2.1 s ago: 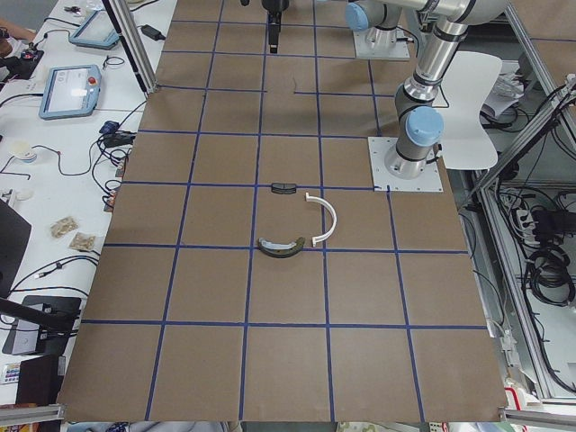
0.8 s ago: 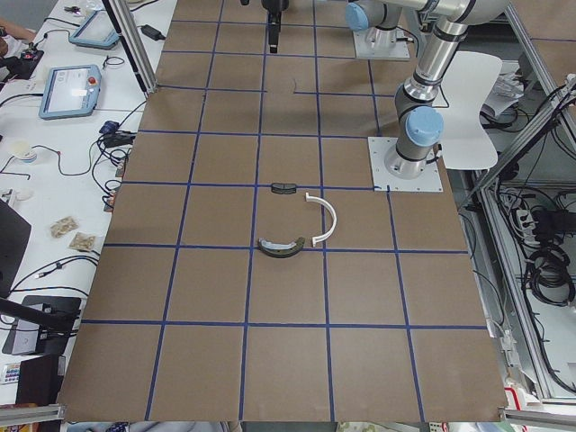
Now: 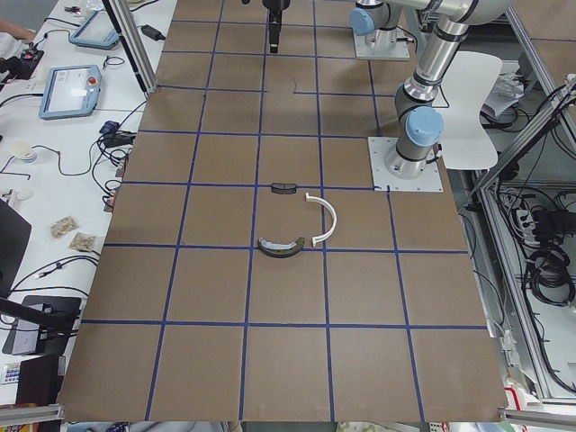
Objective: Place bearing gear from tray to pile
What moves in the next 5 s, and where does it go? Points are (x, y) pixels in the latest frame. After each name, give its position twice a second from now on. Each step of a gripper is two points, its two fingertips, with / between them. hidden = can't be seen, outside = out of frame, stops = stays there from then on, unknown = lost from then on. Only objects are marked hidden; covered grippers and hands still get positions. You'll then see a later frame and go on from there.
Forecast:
robot's left gripper: (274, 54)/(275, 35) (274, 53)/(276, 35) (274, 53)/(276, 34) (274, 55)/(275, 37) (274, 58)/(274, 39) (273, 62)/(273, 43) (271, 68)/(270, 49) (268, 71)/(271, 54) (271, 76)/(273, 60) (273, 82)/(274, 67) (275, 94)/(276, 79)
robot's right gripper: outside outside (272, 5)/(273, 2) (271, 64)/(271, 61) (275, 98)/(274, 95) (271, 70)/(268, 60) (277, 6)/outside outside outside outside outside

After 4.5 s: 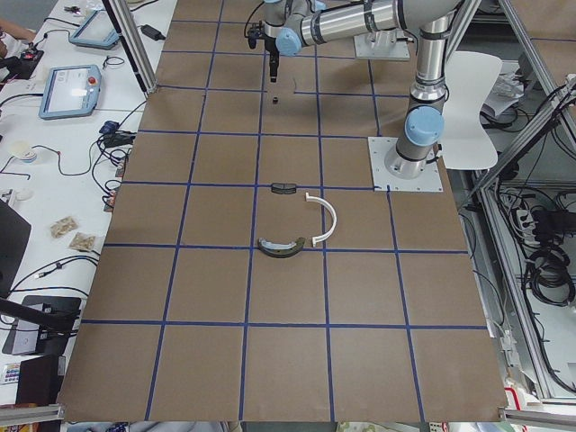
small black bearing gear: (275, 99) (275, 99) (275, 99) (275, 99) (275, 99) (274, 100) (266, 118) (259, 137) (261, 165) (264, 193) (268, 205)
robot's left gripper: (273, 83)/(274, 68) (276, 95)/(276, 80) (276, 102)/(276, 89) (275, 103)/(275, 93) (275, 104)/(275, 98) (276, 103)/(276, 99) (271, 107)/(271, 103) (259, 141)/(260, 136) (262, 187)/(264, 182) (267, 204)/(269, 199) (271, 209)/(274, 200)
robot's right gripper: outside outside outside outside outside outside outside outside (261, 58)/(258, 55) (262, 91)/(259, 87) (263, 88)/(258, 81)

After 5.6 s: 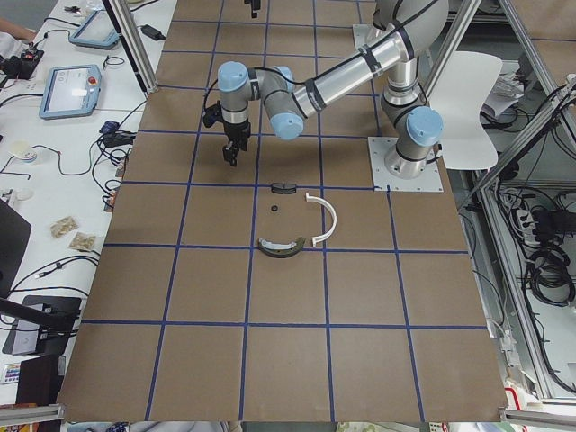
small black bearing gear: hidden hidden (257, 94) (257, 94) (257, 94) (257, 94) (254, 96) (250, 100) (248, 113) (248, 148) (249, 183)
robot's left gripper: (234, 165)/(244, 151) (241, 117)/(247, 102) (256, 95)/(258, 79) (259, 96)/(260, 81) (260, 97)/(261, 89) (259, 97)/(259, 90) (258, 99)/(259, 93) (256, 95)/(256, 91) (245, 118)/(247, 114) (246, 171)/(248, 166) (252, 205)/(255, 199)
robot's right gripper: (255, 19)/(249, 6) outside outside outside outside outside stops

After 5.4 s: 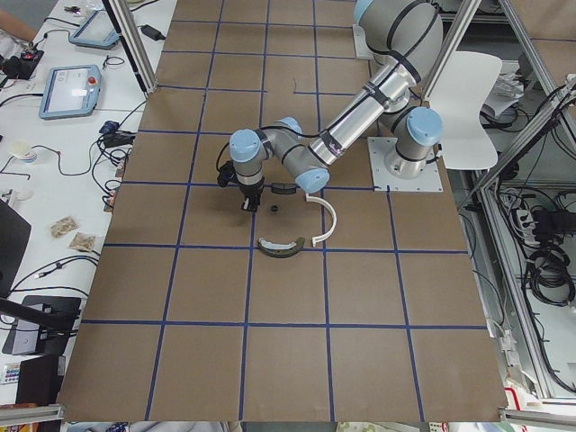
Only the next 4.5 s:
small black bearing gear: (249, 209) (261, 213) (272, 217) stops
robot's left gripper: (255, 211)/(258, 206) (268, 217)/(270, 212) (277, 217)/(279, 211) (275, 219)/(281, 200) (271, 196)/(278, 176) (248, 144)/(258, 127) (251, 98)/(258, 83) (264, 76)/(268, 60) (270, 67)/(275, 51) (271, 72)/(275, 55)

